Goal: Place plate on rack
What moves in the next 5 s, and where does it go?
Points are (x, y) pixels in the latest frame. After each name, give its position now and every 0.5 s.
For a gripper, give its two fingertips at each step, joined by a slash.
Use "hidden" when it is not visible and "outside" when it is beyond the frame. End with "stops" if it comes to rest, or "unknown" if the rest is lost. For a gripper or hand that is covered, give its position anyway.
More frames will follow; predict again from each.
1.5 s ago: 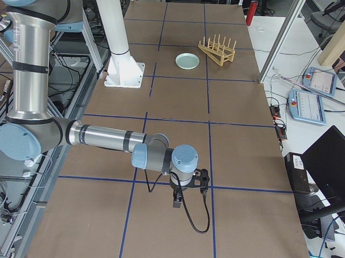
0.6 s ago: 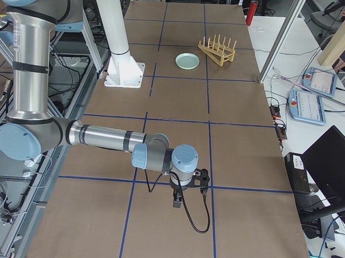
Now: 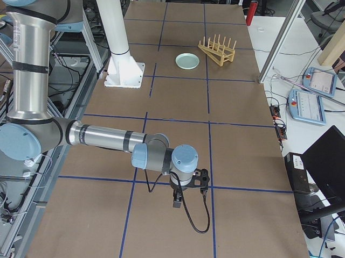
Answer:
pale green plate: (187, 61) (187, 61) (187, 61) (187, 61) (187, 61) (187, 61) (190, 59) (194, 56) (206, 42) (218, 27) (224, 25)
right gripper: outside outside outside (197, 51)/(193, 45) (195, 66)/(192, 60) (193, 70)/(191, 66) (195, 66)/(194, 64) (199, 60)/(198, 57) (210, 39)/(209, 38) (222, 18)/(220, 18) (227, 15)/(226, 15)

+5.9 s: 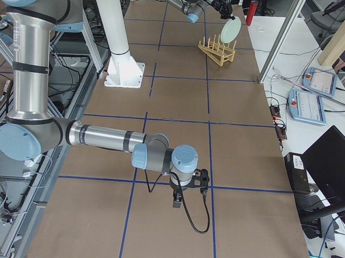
pale green plate: (231, 30) (229, 34) (227, 37) (227, 39) (227, 41) stops
right gripper: (234, 19)/(233, 19) (232, 23)/(231, 23) (231, 27)/(229, 27) (231, 26)/(228, 29) (232, 25)/(228, 30) outside outside outside outside outside outside

